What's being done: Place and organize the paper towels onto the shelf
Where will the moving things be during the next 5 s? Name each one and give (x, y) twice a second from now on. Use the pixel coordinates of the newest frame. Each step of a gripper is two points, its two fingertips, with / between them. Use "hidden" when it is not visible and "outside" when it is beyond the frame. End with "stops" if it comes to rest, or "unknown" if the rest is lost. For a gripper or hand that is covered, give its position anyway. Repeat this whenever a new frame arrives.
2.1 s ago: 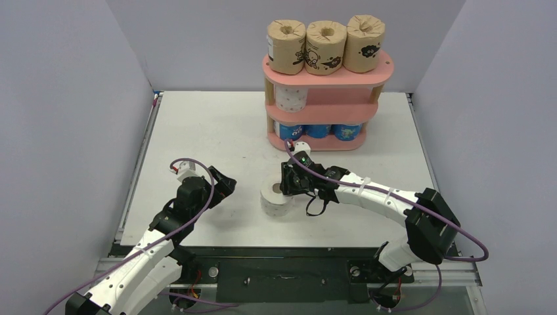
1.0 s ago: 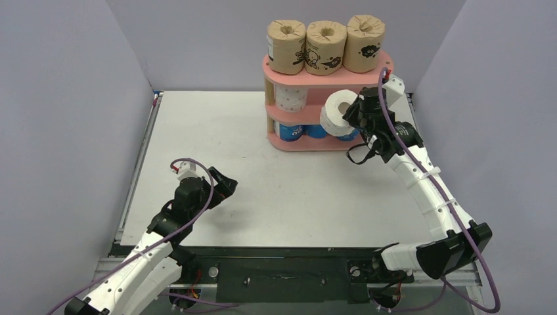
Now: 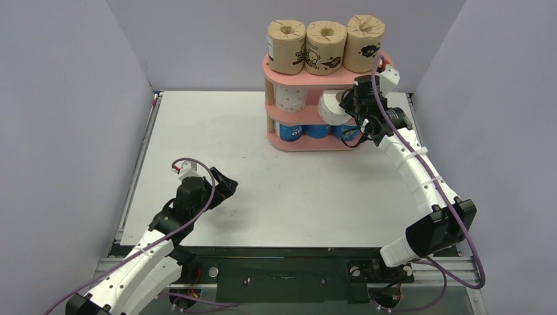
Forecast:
robot's right gripper: (347, 100)/(355, 105) (343, 97)/(351, 103) (339, 94)/(350, 102) (337, 93)/(351, 103) (336, 96)/(349, 106) (335, 93)/(347, 104) (335, 94)/(347, 106) (337, 94)/(352, 107) (330, 115)/(347, 119) (332, 123)/(356, 128) (325, 117)/(348, 121)

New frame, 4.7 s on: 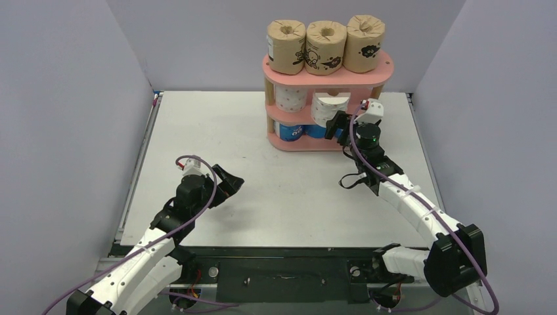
white dotted paper towel roll: (330, 107) (330, 104) (329, 100) (327, 95) stops
robot's left gripper: (225, 191)/(242, 179) (224, 191)/(241, 180) (224, 191)/(241, 180) (222, 191)/(240, 180) (222, 192)/(240, 180) (222, 192)/(240, 180) (229, 159)/(246, 147) (231, 153)/(247, 141) (233, 125)/(247, 113) (236, 106)/(249, 93) (244, 101)/(257, 89)
robot's right gripper: (329, 122)/(352, 126) (325, 115)/(345, 118) (322, 109)/(341, 113) (319, 105)/(337, 109) (314, 105)/(332, 109) (315, 106)/(335, 110) (372, 107)/(393, 118) (372, 107)/(393, 117) (371, 98)/(392, 105) (369, 91)/(389, 97) (367, 88)/(384, 92)

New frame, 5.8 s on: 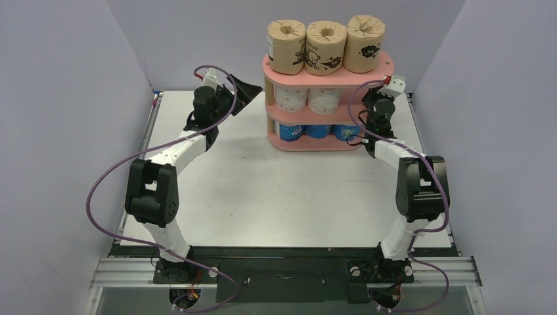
white dotted paper towel roll: (326, 94) (330, 97) (344, 101) (350, 104) (356, 106) stops
pink three-tier shelf: (325, 101) (331, 104) (349, 108) (355, 110) (361, 112) stops
robot's left gripper: (248, 99)/(260, 88) (254, 102)/(266, 91) (260, 100)/(272, 89) (259, 98)/(270, 87) (256, 99)/(267, 88) (254, 106)/(265, 94) (247, 105)/(258, 92) (255, 100)/(265, 88) (263, 98)/(270, 87) (269, 94)/(277, 85) (275, 100)/(284, 90)
robot's right gripper: (374, 85)/(383, 88) (382, 96)/(391, 99) (398, 106)/(407, 110) (410, 110)/(418, 114) (410, 115)/(420, 121) (406, 125)/(429, 139) (406, 128)/(427, 145) (356, 160)/(377, 166) (337, 183)/(355, 187) (332, 183)/(350, 186) (332, 182)/(349, 186)

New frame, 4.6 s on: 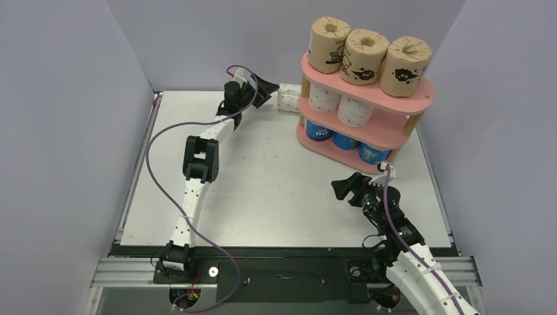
white dotted paper towel roll: (292, 98) (292, 98) (292, 99) (293, 100) (293, 100) (292, 100) (292, 99) (293, 99) (292, 100) (280, 102) (269, 116)
robot's left gripper: (270, 97)/(279, 87) (275, 98)/(284, 89) (278, 97)/(285, 89) (278, 108)/(284, 101) (272, 104)/(279, 96) (274, 89)/(281, 82) (277, 98)/(284, 91) (283, 101)/(290, 94) (282, 101)/(285, 98) (270, 102)/(271, 100) (238, 99)/(240, 96)
robot's right gripper: (332, 183)/(349, 186) (332, 182)/(349, 186) (332, 181)/(349, 185) (331, 182)/(348, 186) (331, 181)/(347, 186) (328, 184)/(345, 190) (327, 184)/(343, 190) (327, 184)/(343, 190) (327, 184)/(343, 189) (327, 181)/(343, 186) (323, 178)/(338, 182)

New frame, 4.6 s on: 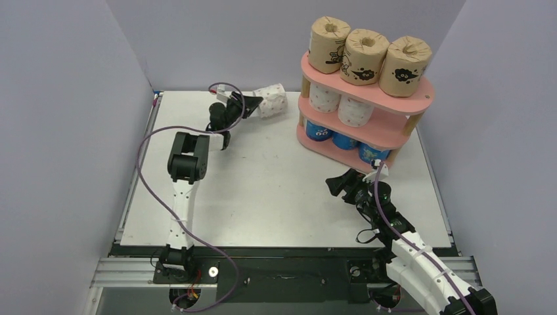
white dotted paper towel roll: (271, 101) (269, 122) (272, 156) (279, 194) (282, 198) (282, 198) (282, 198) (282, 198) (282, 199) (283, 200) (311, 179)
robot's left gripper: (260, 101)/(262, 98) (238, 100)/(241, 98) (265, 161)/(271, 163) (278, 195)/(283, 199) (278, 189)/(296, 205) (238, 170)/(266, 176) (216, 188)/(241, 180) (217, 191)/(239, 184) (222, 191)/(244, 186) (225, 192)/(247, 187) (231, 190)/(253, 185)
robot's right gripper: (327, 180)/(343, 185) (321, 180)/(337, 183) (329, 178)/(350, 186) (349, 176)/(373, 188) (348, 180)/(374, 191) (347, 168)/(372, 179) (309, 173)/(333, 177) (292, 180)/(315, 181) (284, 187)/(306, 185) (285, 192)/(303, 189) (305, 185)/(314, 184)

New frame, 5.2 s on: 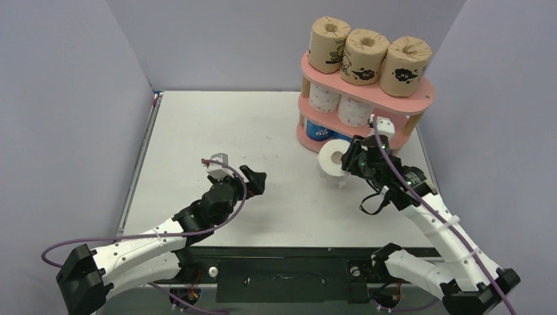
white dotted paper towel roll: (336, 160) (381, 147) (393, 138) (392, 137) (389, 136) (389, 135) stops
robot's left gripper: (242, 177)/(264, 173) (273, 153)/(294, 149) (303, 128)/(323, 130) (328, 119)/(345, 131) (343, 124)/(358, 140) (356, 126)/(370, 145) (366, 131)/(378, 148) (367, 130)/(380, 145) (369, 127)/(382, 141) (365, 129)/(379, 145) (339, 130)/(355, 146)
robot's right gripper: (343, 158)/(353, 160) (399, 145)/(408, 151) (403, 136)/(412, 143) (402, 134)/(410, 141) (402, 132)/(409, 139) (402, 130)/(408, 137) (400, 128)/(407, 136) (393, 119)/(403, 134) (395, 119)/(406, 135) (402, 142)/(415, 156) (402, 153)/(404, 155)

